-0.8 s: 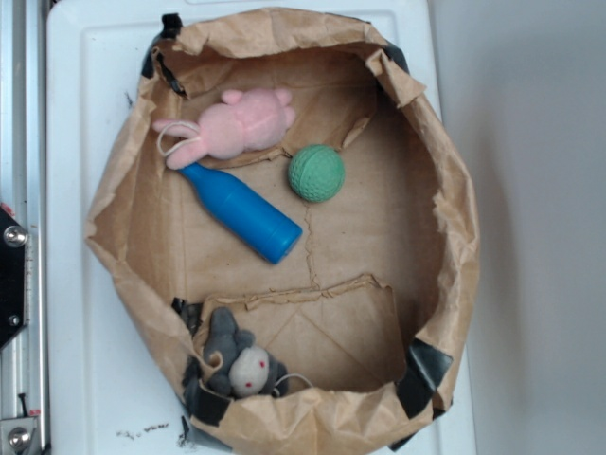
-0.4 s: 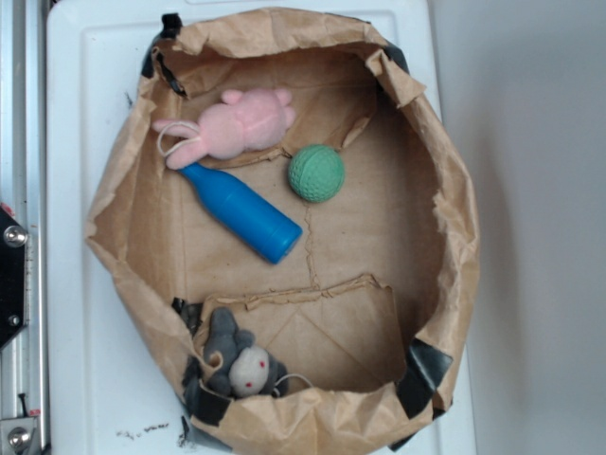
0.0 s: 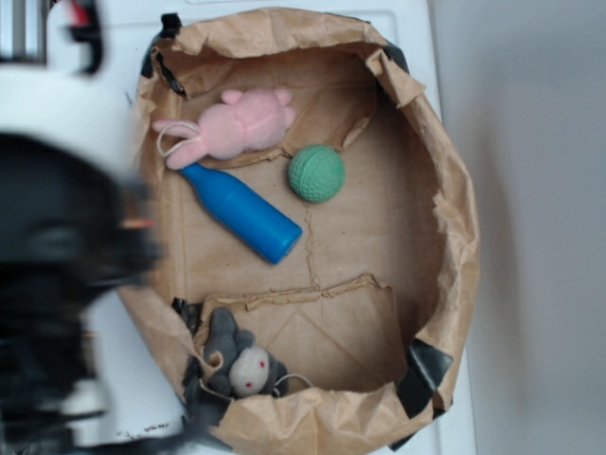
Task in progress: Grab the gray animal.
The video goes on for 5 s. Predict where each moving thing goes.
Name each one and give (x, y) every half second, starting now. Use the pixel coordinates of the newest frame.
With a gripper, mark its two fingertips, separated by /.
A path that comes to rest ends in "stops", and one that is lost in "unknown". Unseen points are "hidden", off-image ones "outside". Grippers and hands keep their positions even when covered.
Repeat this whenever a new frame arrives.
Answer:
gray plush animal: (241, 358) (241, 358) (241, 358) (241, 358) (241, 358) (241, 361) (241, 366) (241, 370) (240, 373) (240, 360) (241, 351)
black robot gripper: (140, 226)/(93, 337) (274, 183)/(318, 276) (271, 188)/(320, 273) (269, 193)/(322, 271) (256, 199)/(300, 269) (247, 224)/(273, 290) (241, 260)/(248, 327) (240, 291)/(229, 359) (257, 303)/(231, 369) (263, 299)/(230, 358) (265, 300)/(225, 354)

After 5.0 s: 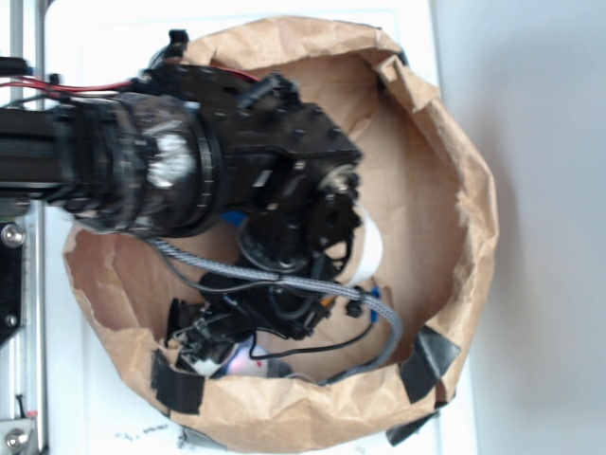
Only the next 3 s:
gray plush animal: (241, 351) (242, 365) (247, 370) (252, 374) (271, 318) (287, 248) hidden
black robot gripper: (265, 300)/(225, 354) (268, 322)/(226, 373) (270, 340)/(236, 385) (268, 350)/(246, 389) (281, 294)/(267, 334) (292, 223)/(284, 267) (276, 245)/(271, 296)

